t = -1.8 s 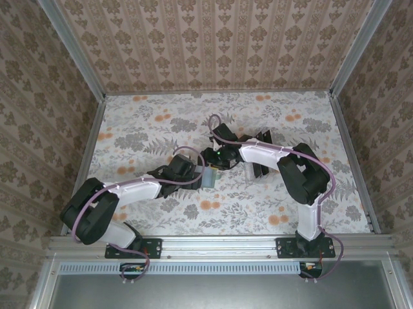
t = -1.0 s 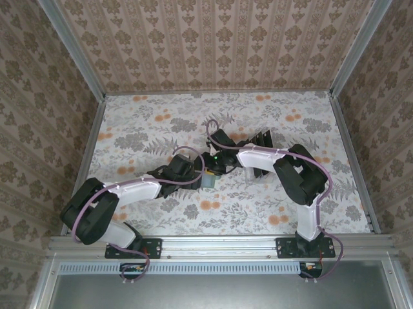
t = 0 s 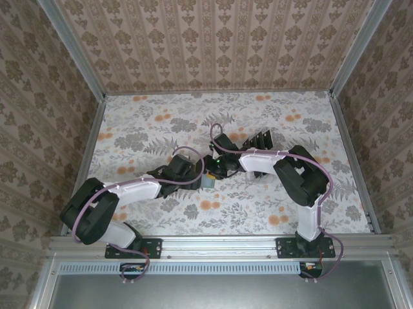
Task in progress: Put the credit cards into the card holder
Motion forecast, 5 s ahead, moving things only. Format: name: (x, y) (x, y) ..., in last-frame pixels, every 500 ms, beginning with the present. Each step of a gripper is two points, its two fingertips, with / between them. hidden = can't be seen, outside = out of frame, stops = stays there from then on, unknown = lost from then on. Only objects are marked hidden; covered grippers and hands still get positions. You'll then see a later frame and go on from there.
light green card holder: (196, 177) (196, 177) (195, 177) (195, 176) (195, 176) (195, 176) (197, 175) (203, 172) (206, 171) stops
robot's left gripper: (174, 175)/(196, 178) (175, 176)/(196, 179) (175, 175)/(196, 178) (174, 171)/(196, 173) (164, 168)/(186, 168) (156, 170)/(178, 168) (152, 173)/(174, 170) (153, 171)/(175, 168) (154, 171)/(176, 169) (159, 171)/(180, 168) (161, 171)/(182, 169)
robot's right gripper: (197, 172)/(207, 176) (198, 173)/(208, 178) (195, 171)/(204, 176) (191, 166)/(199, 172) (176, 163)/(185, 169) (177, 163)/(187, 167) (185, 176)/(196, 178) (201, 178)/(212, 178) (204, 164)/(215, 164) (236, 141)/(247, 140) (243, 145)/(251, 143)

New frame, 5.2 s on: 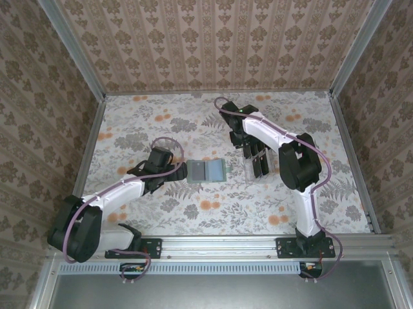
black credit card: (247, 149) (247, 149) (247, 149) (247, 149) (247, 149) (247, 148) (248, 145) (245, 145) (231, 152) (216, 159) (211, 165)
robot's right gripper: (243, 145)/(251, 143) (242, 149)/(250, 147) (242, 146)/(251, 144) (243, 148)/(252, 146) (244, 149)/(252, 147) (244, 150)/(250, 149) (245, 148)/(250, 147) (245, 149)/(248, 148) (246, 146)/(246, 146) (228, 145)/(229, 145) (207, 163)/(208, 163)

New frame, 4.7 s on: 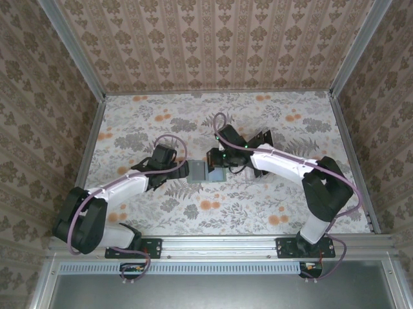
robot's left gripper: (162, 169)/(183, 167) (164, 168)/(185, 167) (168, 167)/(190, 167) (173, 166)/(195, 168) (169, 168)/(191, 171) stops
robot's right gripper: (213, 160)/(214, 160) (208, 164)/(208, 164) (215, 169)/(215, 169) stops

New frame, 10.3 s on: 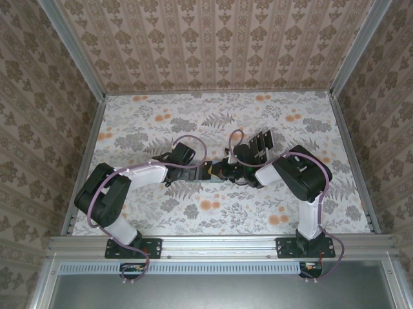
black credit card: (205, 171) (204, 171) (203, 171) (203, 171) (200, 171) (195, 171) (190, 171) stops
robot's left gripper: (168, 168)/(190, 171) (168, 168)/(190, 171) (160, 166)/(182, 165) (158, 171)/(180, 170) (159, 173)/(180, 172) (159, 173)/(180, 172) (159, 173)/(180, 172) (158, 171)/(180, 170) (156, 170)/(177, 169) stops
robot's right gripper: (209, 172)/(209, 172) (204, 171)/(207, 172) (205, 166)/(212, 168) (209, 165)/(209, 165) (210, 170)/(210, 170) (204, 171)/(204, 171) (198, 171)/(199, 171) (197, 172)/(199, 172) (206, 171)/(207, 171) (198, 167)/(199, 167) (197, 171)/(197, 171)

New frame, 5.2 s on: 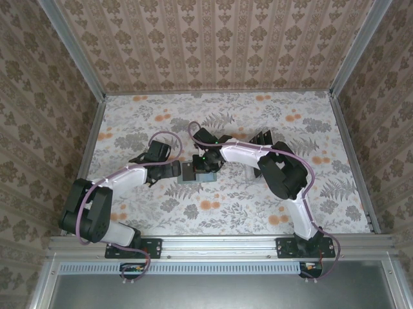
robot's left gripper: (153, 171)/(174, 169) (153, 171)/(175, 169) (154, 172)/(176, 169) (155, 171)/(176, 168) (161, 170)/(183, 170) (169, 174)/(190, 175) (173, 174)/(195, 176) (171, 176)/(193, 178) (171, 175)/(193, 177) (171, 175)/(193, 177) (169, 173)/(191, 174)
robot's right gripper: (196, 172)/(197, 172) (192, 173)/(192, 173) (193, 163)/(200, 163) (198, 165)/(205, 165) (193, 168)/(203, 168) (190, 167)/(200, 168) (190, 167)/(199, 168) (192, 166)/(202, 168) (197, 167)/(207, 169) (194, 167)/(204, 169) (191, 166)/(201, 169)

